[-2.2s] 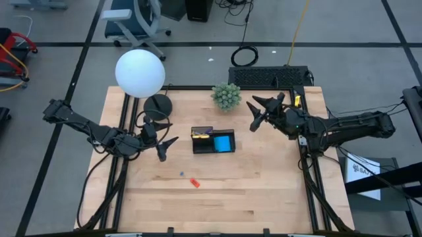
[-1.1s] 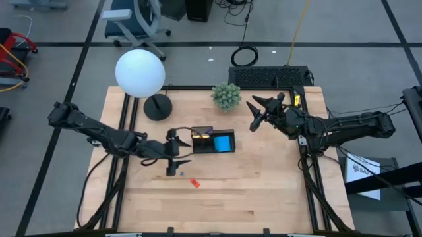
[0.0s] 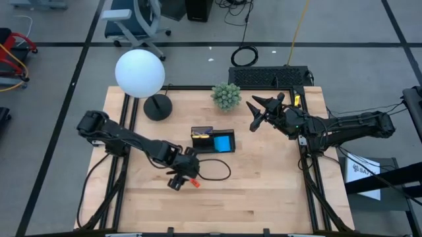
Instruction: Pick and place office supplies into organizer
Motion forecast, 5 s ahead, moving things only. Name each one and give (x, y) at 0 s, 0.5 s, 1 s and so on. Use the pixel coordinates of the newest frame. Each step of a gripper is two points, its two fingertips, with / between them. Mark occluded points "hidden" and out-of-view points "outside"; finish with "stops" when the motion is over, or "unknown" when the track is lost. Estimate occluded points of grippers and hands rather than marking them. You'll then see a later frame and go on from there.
robot's left gripper: (194, 168)/(189, 179) (196, 174)/(188, 184) (198, 178)/(191, 188) (197, 179)/(189, 188) (194, 178)/(187, 187) (193, 183)/(192, 184) (193, 183)/(192, 184) (195, 184)/(193, 186) (192, 182)/(190, 186) stops

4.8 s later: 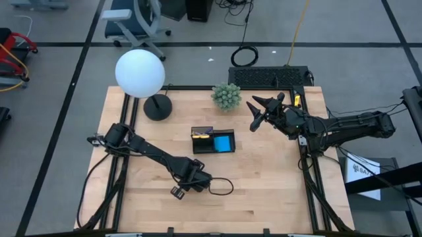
robot's left gripper: (189, 181)/(186, 185) (190, 182)/(188, 186) (189, 183)/(189, 184) (187, 180)/(186, 182) (186, 176)/(185, 178) (189, 168)/(188, 170) (196, 150)/(195, 152) (201, 143)/(201, 145) (202, 139)/(202, 141) (203, 137)/(202, 142) (199, 141)/(197, 149)

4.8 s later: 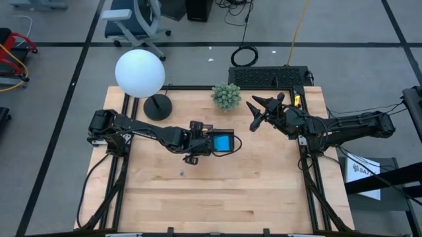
robot's left gripper: (202, 136)/(201, 144) (195, 154)/(192, 161) (193, 168)/(187, 174) (185, 172)/(179, 178) (185, 173)/(179, 179) (185, 171)/(180, 176) (184, 172)/(179, 178) (183, 174)/(180, 176) (183, 173)/(181, 176) (186, 171)/(184, 173) (187, 170)/(185, 173)

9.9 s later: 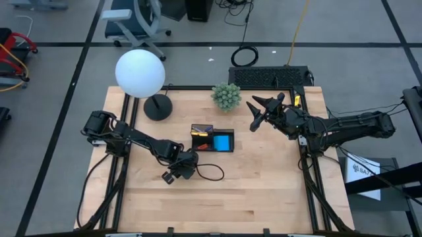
yellow-handled scissors: (200, 134) (200, 134) (200, 134) (200, 134) (200, 131) (201, 126) (202, 123) (202, 123) (200, 125) (198, 127) (197, 128)
robot's left gripper: (185, 169)/(181, 173) (184, 170)/(182, 172) (185, 170)/(183, 171) (188, 163)/(186, 165) (193, 154)/(191, 156) (195, 142)/(194, 144) (198, 140)/(197, 142) (199, 139)/(196, 143) (200, 140)/(197, 147) (205, 145)/(203, 153) (199, 140)/(199, 149)

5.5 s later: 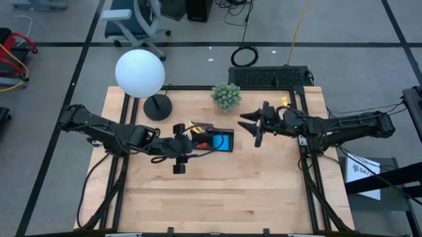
robot's left gripper: (197, 144)/(197, 153) (205, 132)/(205, 141) (203, 119)/(204, 127) (181, 112)/(182, 120) (158, 115)/(158, 123) (150, 118)/(150, 127) (149, 118)/(150, 127) (149, 118)/(149, 127) (149, 120)/(149, 129) (149, 120)/(149, 129) (155, 123)/(154, 132)
robot's right gripper: (238, 120)/(240, 114) (241, 121)/(242, 115) (243, 117)/(244, 110) (246, 117)/(246, 110) (261, 117)/(261, 110) (279, 120)/(278, 113) (289, 122)/(287, 114) (297, 126)/(294, 118) (296, 127)/(294, 119) (291, 122)/(290, 115) (290, 122)/(290, 115)

